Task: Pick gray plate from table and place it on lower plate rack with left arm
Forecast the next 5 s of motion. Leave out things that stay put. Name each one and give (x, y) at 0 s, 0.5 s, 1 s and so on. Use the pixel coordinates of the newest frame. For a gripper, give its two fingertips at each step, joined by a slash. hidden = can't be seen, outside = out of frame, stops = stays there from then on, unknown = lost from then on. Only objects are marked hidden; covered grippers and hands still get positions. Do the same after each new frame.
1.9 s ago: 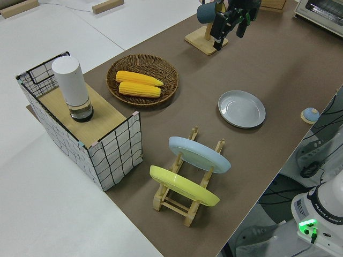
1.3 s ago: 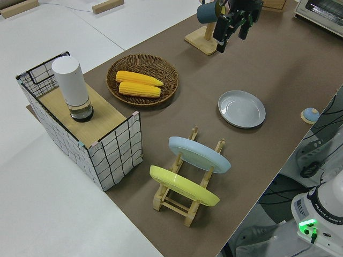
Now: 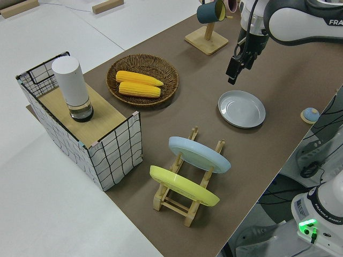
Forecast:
gray plate: (242, 109) (242, 109) (242, 109) (242, 109) (242, 109) (242, 108) (243, 107) (244, 105) (249, 97) (253, 87) (251, 80)
black robot gripper: (232, 82)/(248, 67) (230, 97)/(246, 81) (229, 111)/(243, 95) (227, 120)/(241, 103) (226, 123)/(238, 108) (228, 120)/(234, 113) (230, 117)/(233, 114) (232, 113)/(234, 110) (236, 105)/(239, 101) (240, 94)/(243, 89) (240, 84)/(242, 80)

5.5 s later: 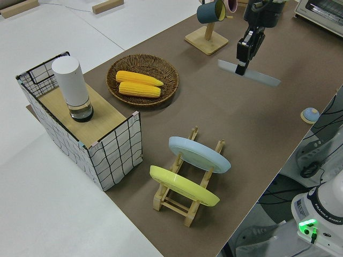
gray plate: (249, 73) (239, 83) (228, 93) (221, 103) (218, 115) (217, 123) (215, 127) (213, 130) stops
black robot gripper: (240, 74)/(242, 70) (233, 79)/(235, 75) (226, 84)/(228, 80) (222, 91)/(224, 88) (221, 103)/(223, 100) (221, 111)/(224, 108) (221, 115)/(224, 109) (219, 116)/(225, 105) (222, 101)/(229, 88) (230, 73)/(237, 59) (234, 51)/(245, 38)

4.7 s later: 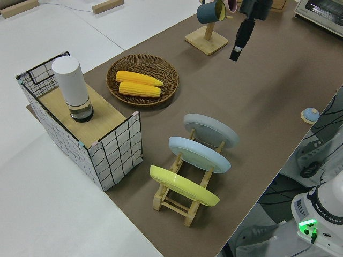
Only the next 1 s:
black robot gripper: (233, 59)/(241, 46) (235, 44)/(248, 31) (236, 29)/(254, 16)

